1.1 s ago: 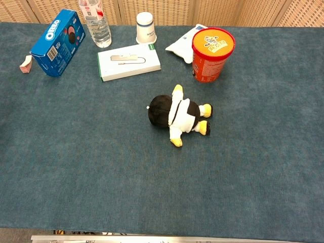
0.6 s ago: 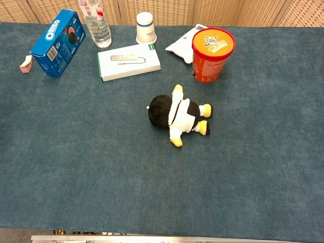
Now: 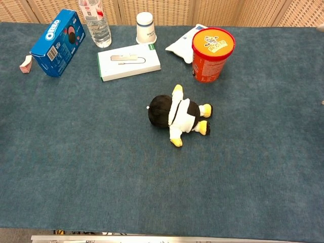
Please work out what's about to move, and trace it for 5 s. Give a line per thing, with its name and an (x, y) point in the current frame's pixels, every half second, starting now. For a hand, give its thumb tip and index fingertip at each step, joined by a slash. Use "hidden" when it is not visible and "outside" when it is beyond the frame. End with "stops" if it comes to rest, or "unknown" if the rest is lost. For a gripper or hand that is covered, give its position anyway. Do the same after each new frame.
black and white plush doll: (179, 114) (179, 114) (179, 114) (179, 114) (180, 115) (182, 115) (182, 116) (182, 116) (184, 116) (187, 116) (187, 116)
five-fingered robot hand: (322, 103)/(317, 28) (261, 115)/(237, 51) (193, 121)/(166, 66) (151, 129)/(129, 83) (145, 142)/(125, 102) (154, 143)/(134, 103) (153, 141)/(133, 100) (154, 144)/(133, 104) (155, 144)/(134, 103) (170, 141)/(147, 97) (205, 108)/(186, 55)

